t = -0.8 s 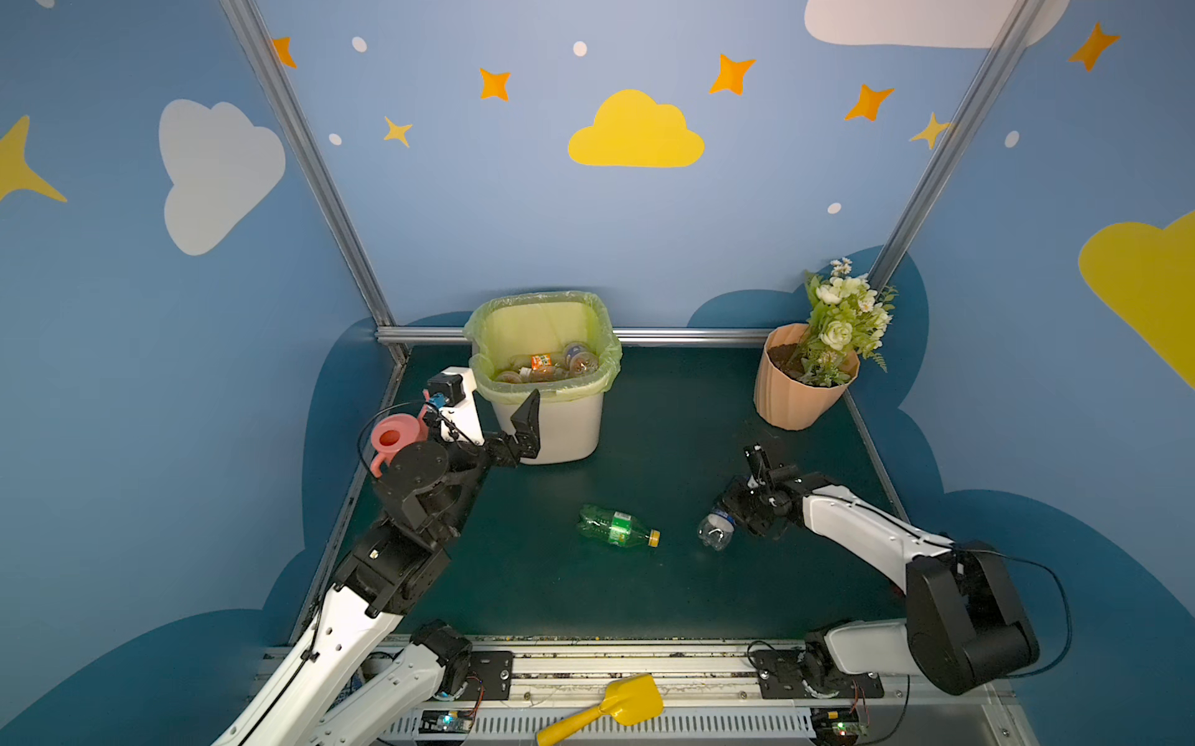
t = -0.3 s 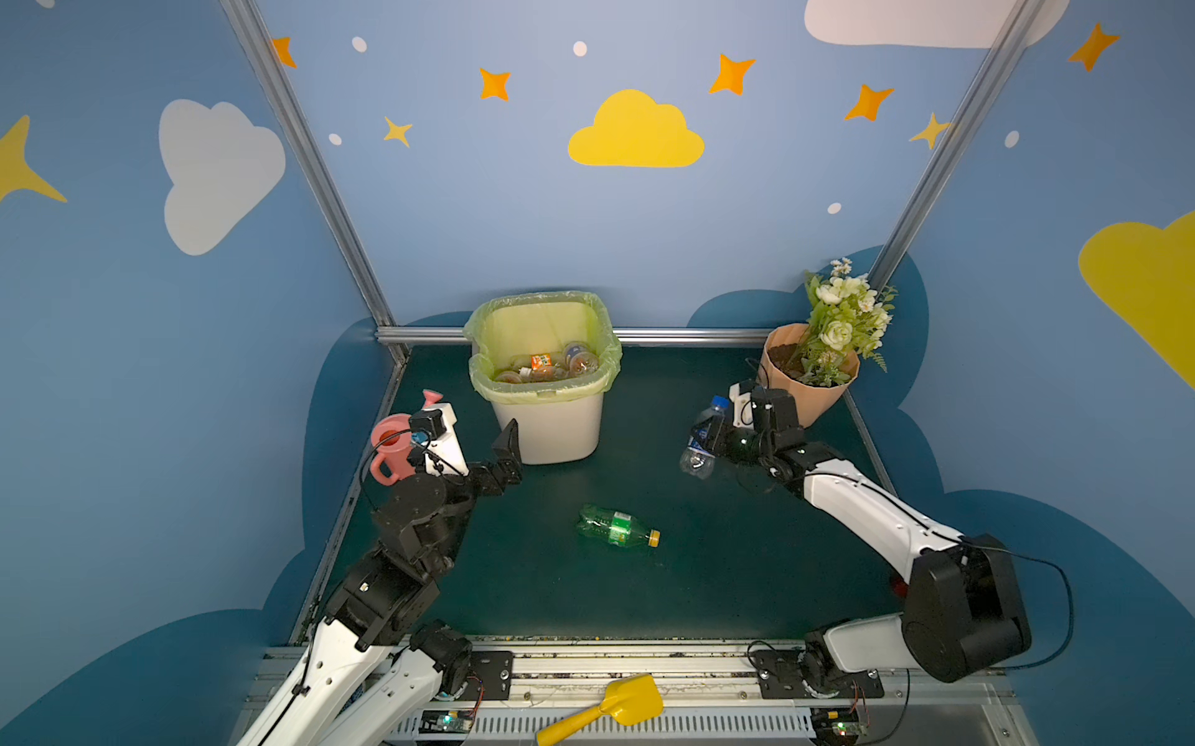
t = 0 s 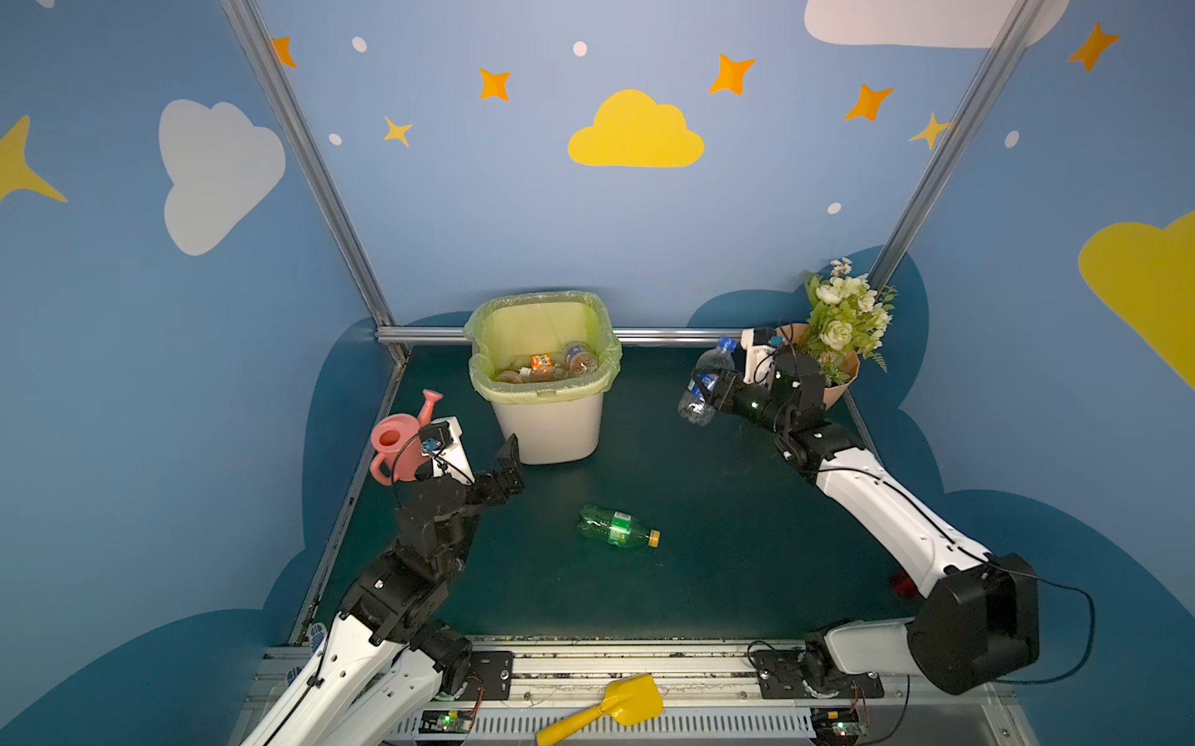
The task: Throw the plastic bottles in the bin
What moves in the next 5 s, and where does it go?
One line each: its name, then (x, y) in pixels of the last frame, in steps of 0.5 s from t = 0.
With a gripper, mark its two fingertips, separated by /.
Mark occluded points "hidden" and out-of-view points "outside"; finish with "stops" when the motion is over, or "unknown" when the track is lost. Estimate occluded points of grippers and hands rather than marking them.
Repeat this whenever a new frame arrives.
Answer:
clear plastic bottle with blue cap: (708, 382) (711, 282) (591, 330) (519, 352) stops
green plastic bottle with yellow cap: (616, 528) (616, 528) (616, 528) (616, 528) (616, 528) (616, 528) (615, 532) (613, 535) (611, 531) (615, 493) (656, 378)
left gripper: (513, 435)/(454, 433) (517, 448)/(459, 446) (518, 449)/(462, 447) (522, 449)/(466, 448) (518, 449)/(462, 448) (513, 452)/(457, 450) (509, 455)/(453, 454) (507, 456)/(450, 457) (505, 459)/(447, 461) (502, 464)/(444, 465) (503, 469)/(445, 469)
right gripper: (696, 379)/(710, 397) (693, 270)/(698, 300) (619, 300)/(640, 331) (639, 330)/(665, 365) (629, 470)/(647, 489) (624, 515)/(621, 536) (622, 521)/(613, 546) (619, 523)/(611, 551) (619, 520)/(611, 548) (630, 487)/(618, 513) (670, 390)/(636, 398)

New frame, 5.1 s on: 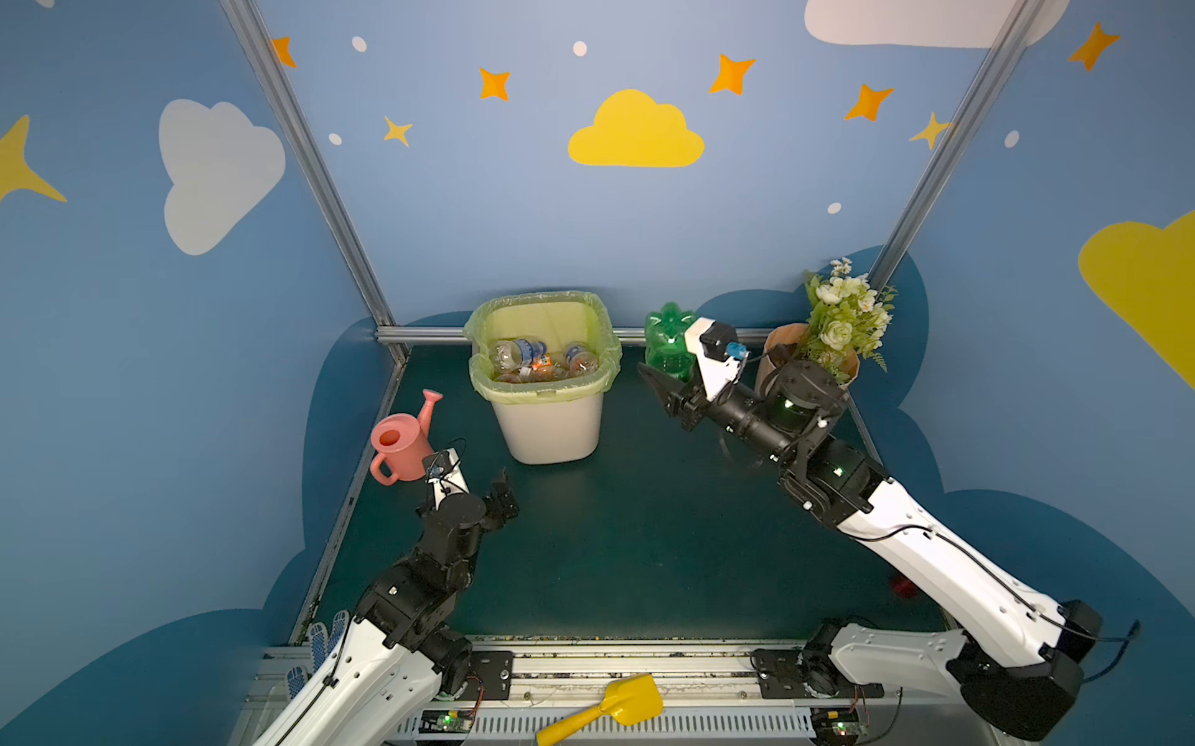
green plastic bottle with yellow cap: (670, 347) (599, 261) (545, 323) (544, 328) (543, 347) stops
left gripper: (504, 470)/(446, 470) (502, 470)/(444, 472) (499, 472)/(439, 476) (493, 477)/(430, 483) (493, 476)/(419, 490) (481, 460)/(406, 490) (473, 455)/(400, 484) (485, 445)/(415, 462) (498, 460)/(430, 471) stops
right gripper: (682, 364)/(640, 366) (605, 280)/(562, 280) (622, 257)/(579, 293) (719, 367)/(690, 375) (802, 449)/(771, 447) (791, 457)/(752, 455) stops

